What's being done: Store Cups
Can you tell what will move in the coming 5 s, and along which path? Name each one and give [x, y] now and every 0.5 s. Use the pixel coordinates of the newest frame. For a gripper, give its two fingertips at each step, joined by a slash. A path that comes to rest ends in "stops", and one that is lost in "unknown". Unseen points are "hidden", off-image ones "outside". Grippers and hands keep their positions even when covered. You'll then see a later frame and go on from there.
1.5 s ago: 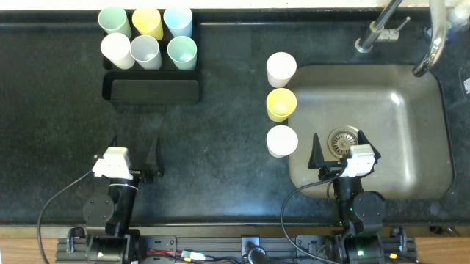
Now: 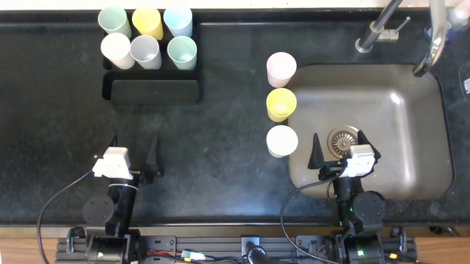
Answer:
pink cup: [281, 69] [281, 69] [281, 69] [281, 69] [281, 69] [281, 69] [279, 66] [179, 46] [106, 59] [111, 72] [118, 77]
robot's left gripper: [116, 133]/[154, 135] [116, 133]/[154, 135] [119, 100]/[161, 106] [209, 44]/[251, 46] [252, 57]/[289, 55] [256, 61]/[286, 58] [267, 60]/[267, 60] [168, 20]/[168, 20] [77, 64]/[77, 64] [93, 71]/[93, 71] [100, 74]/[100, 74]

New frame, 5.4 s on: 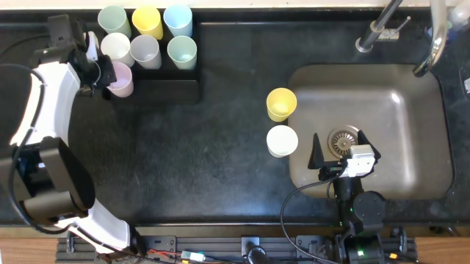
yellow cup: [281, 104] [281, 104] [281, 104] [281, 104] [281, 104] [282, 102] [247, 75] [158, 69] [150, 74] [146, 79] [146, 81]
robot's left gripper: [99, 75]/[104, 74] [87, 75]/[119, 67] [206, 38]/[252, 37] [249, 92]/[285, 92] [260, 102]/[281, 102] [270, 99]/[270, 99] [219, 54]/[219, 54] [148, 89]/[148, 89] [141, 89]/[141, 89] [146, 89]/[146, 88] [145, 91]/[145, 84]

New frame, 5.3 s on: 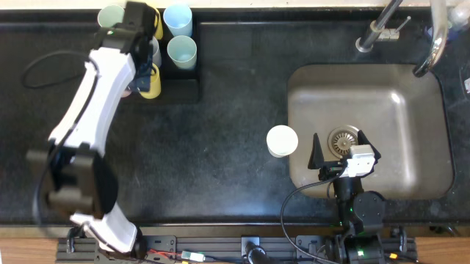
robot's left gripper: [136, 80]/[136, 52] [56, 15]/outside [92, 111]/[140, 115] [116, 128]/[157, 134] [120, 131]/[160, 138] stops
robot's right gripper: [319, 135]/[360, 132] [319, 135]/[361, 132] [319, 135]/[360, 132] [319, 135]/[360, 132] [319, 135]/[360, 132] [318, 134]/[358, 132] [329, 132]/[368, 130] [325, 123]/[372, 127] [293, 126]/[332, 122] [293, 146]/[330, 139] [292, 142]/[329, 134]

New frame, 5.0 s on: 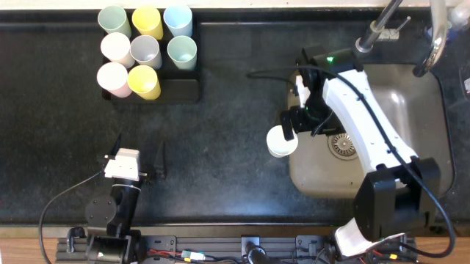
white cup: [282, 141] [282, 141] [252, 115] [222, 90] [198, 69] [189, 75] [182, 80] stops
robot's right gripper: [292, 142]/[329, 134] [296, 140]/[319, 135] [294, 134]/[295, 134] [242, 74]/[242, 74] [214, 70]/[214, 70] [207, 73]/[207, 73] [200, 81]/[200, 81] [199, 83]/[201, 83] [192, 82]/[206, 79] [272, 48]/[310, 42] [319, 103]/[365, 98]

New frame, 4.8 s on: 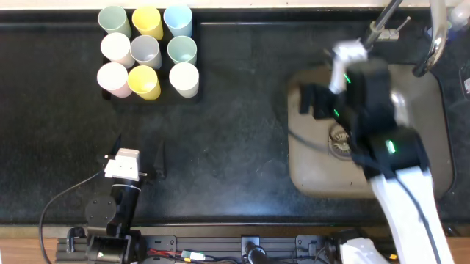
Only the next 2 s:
robot's right gripper: [308, 88]/[352, 82] [320, 116]/[365, 112] [320, 127]/[363, 123] [322, 134]/[365, 132] [322, 134]/[365, 132]

